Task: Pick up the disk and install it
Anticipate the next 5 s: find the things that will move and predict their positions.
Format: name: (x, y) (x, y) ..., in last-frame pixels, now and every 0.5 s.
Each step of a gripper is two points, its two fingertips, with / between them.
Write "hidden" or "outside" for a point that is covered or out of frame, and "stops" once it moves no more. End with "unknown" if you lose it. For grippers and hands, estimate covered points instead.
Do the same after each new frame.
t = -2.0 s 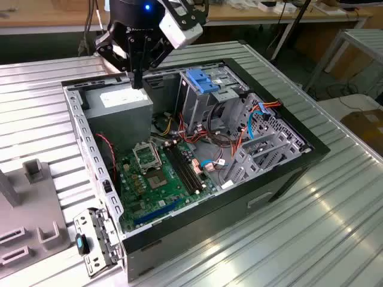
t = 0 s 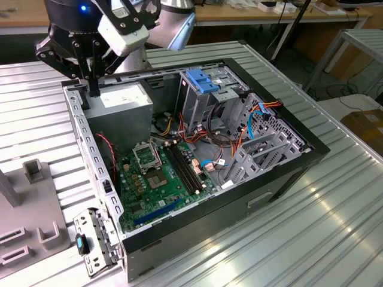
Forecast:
gripper: (96, 94)/(96, 94) (87, 92)/(86, 92) (60, 90)/(60, 90) (31, 92)/(31, 92) (5, 95)/(5, 95) outside outside outside outside stops

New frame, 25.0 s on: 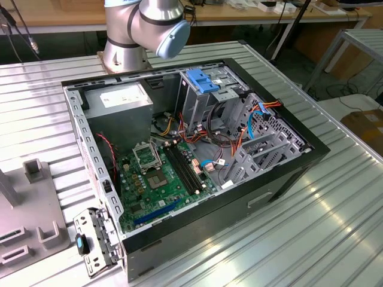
hard disk in blue caddy: hidden hidden (4, 65) (12, 42) (18, 40) (24, 39) (32, 39) (40, 38) (56, 38) (72, 38) (81, 39)
gripper: outside outside outside outside outside outside outside outside/(3, 7) outside/(27, 9) (43, 1)/(47, 11) (59, 2)/(64, 12)

